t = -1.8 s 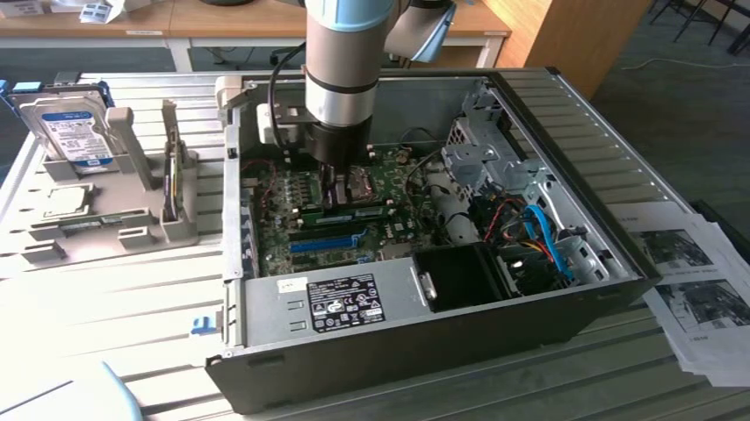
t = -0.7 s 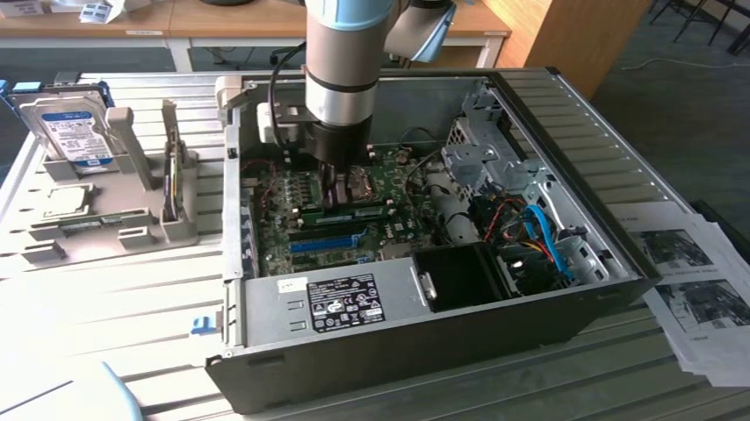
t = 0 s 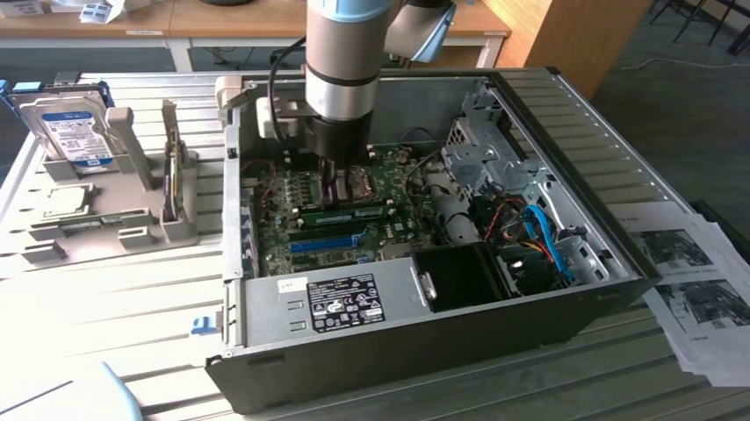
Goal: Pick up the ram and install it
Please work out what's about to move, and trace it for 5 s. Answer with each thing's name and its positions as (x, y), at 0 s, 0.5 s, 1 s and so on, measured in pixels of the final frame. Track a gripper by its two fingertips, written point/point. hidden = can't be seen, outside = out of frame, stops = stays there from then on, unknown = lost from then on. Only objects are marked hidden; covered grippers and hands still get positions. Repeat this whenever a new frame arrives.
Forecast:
robot gripper: (328, 209)/(335, 208) (328, 209)/(335, 207) (328, 208)/(335, 206) (328, 206)/(335, 205) (328, 205)/(335, 203) (328, 202)/(335, 201) (328, 199)/(335, 198) (327, 196)/(335, 195) (327, 193)/(335, 191) (326, 190)/(335, 187) (326, 186)/(335, 183)

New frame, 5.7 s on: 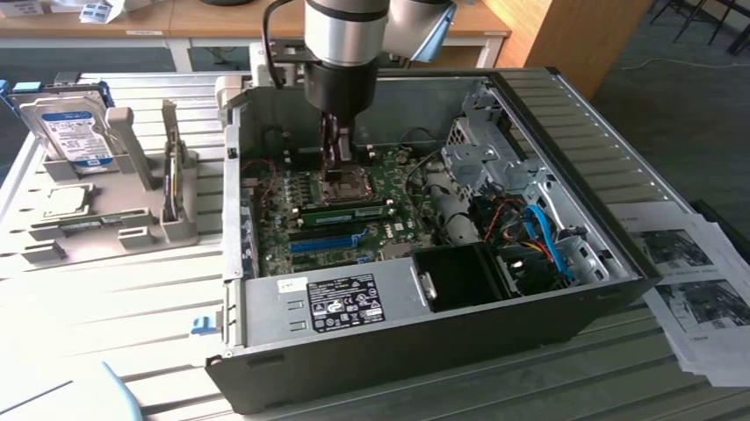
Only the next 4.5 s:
robot gripper: (326, 181)/(335, 178) (326, 178)/(335, 175) (326, 175)/(335, 171) (326, 171)/(335, 167) (325, 167)/(335, 164) (325, 164)/(335, 161) (325, 161)/(335, 158) (325, 158)/(335, 155) (325, 155)/(335, 151) (325, 152)/(335, 149)

